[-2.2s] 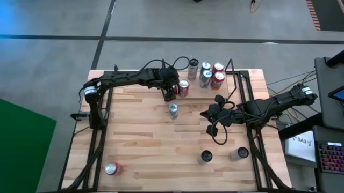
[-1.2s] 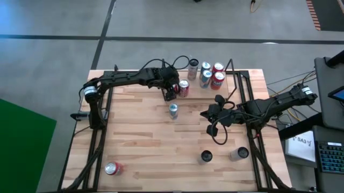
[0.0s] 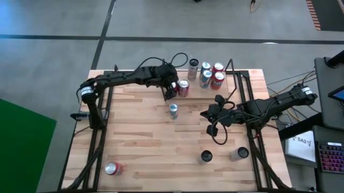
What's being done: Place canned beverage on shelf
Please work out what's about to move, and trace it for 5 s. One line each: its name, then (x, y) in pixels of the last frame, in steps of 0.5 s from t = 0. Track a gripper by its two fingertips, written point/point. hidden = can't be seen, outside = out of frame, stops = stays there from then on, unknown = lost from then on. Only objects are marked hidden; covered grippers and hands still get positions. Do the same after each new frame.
robot's left gripper: (170, 79)/(174, 89) (172, 73)/(176, 85) (171, 80)/(175, 92) (163, 90)/(166, 103) (161, 98)/(163, 111) (162, 100)/(165, 113) (166, 102)/(169, 114) stops
robot's right gripper: (200, 114)/(201, 114) (200, 114)/(200, 114) (200, 114)/(200, 114) (197, 111)/(197, 110) (191, 103)/(191, 102) (185, 98)/(185, 98) (180, 100)/(180, 100) (179, 103)/(179, 103) (176, 111)/(178, 103) (173, 114)/(177, 101) (171, 114)/(175, 101)

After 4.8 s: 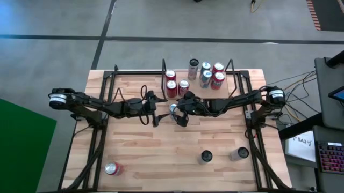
slim silver and blue can: (174, 111) (174, 111) (174, 112) (175, 110) (184, 105) (199, 97) (207, 91) stops
robot's right gripper: (172, 113)/(176, 101) (170, 114)/(174, 102) (171, 111)/(173, 104) (172, 111)/(174, 104) (181, 104)/(184, 97) (197, 95)/(201, 89) (205, 90)/(209, 85) stops

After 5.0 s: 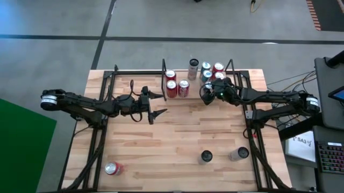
robot's right gripper: (204, 88)/(210, 84) (205, 87)/(210, 83) (205, 88)/(210, 83) (205, 88)/(211, 83) (205, 88)/(211, 83) (204, 89)/(211, 83) (203, 88)/(211, 82) (202, 85)/(209, 78) (212, 91)/(213, 91) (217, 93)/(217, 93) (211, 93)/(212, 93)

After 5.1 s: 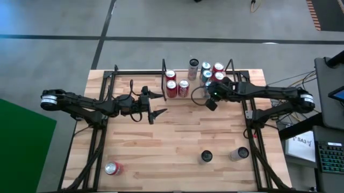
robot's left gripper: (164, 96)/(167, 109) (164, 96)/(167, 109) (164, 96)/(167, 109) (164, 96)/(167, 109) (164, 96)/(167, 109) (164, 96)/(167, 109) (164, 96)/(167, 109) (166, 99)/(168, 112) (170, 104)/(171, 118) (164, 109)/(165, 122) (149, 122)/(152, 134)
robot's right gripper: (211, 93)/(211, 92) (211, 90)/(211, 90) (209, 90)/(209, 89) (205, 93)/(205, 93) (206, 89)/(206, 89) (206, 88)/(206, 88) (206, 87)/(206, 87) (201, 94)/(201, 94) (200, 107)/(200, 107) (200, 110)/(200, 110) (200, 110)/(200, 110)

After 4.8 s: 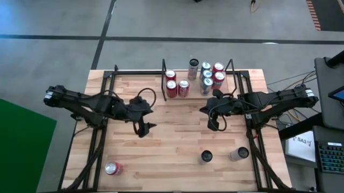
robot's left gripper: (153, 112)/(157, 124) (139, 132)/(143, 144) (123, 149)/(127, 162) (109, 157)/(113, 171) (108, 158)/(111, 171) (107, 158)/(111, 172) (106, 158)/(110, 174) (110, 164)/(114, 180) (110, 163)/(114, 179) (111, 164)/(115, 176) (116, 162)/(119, 173)

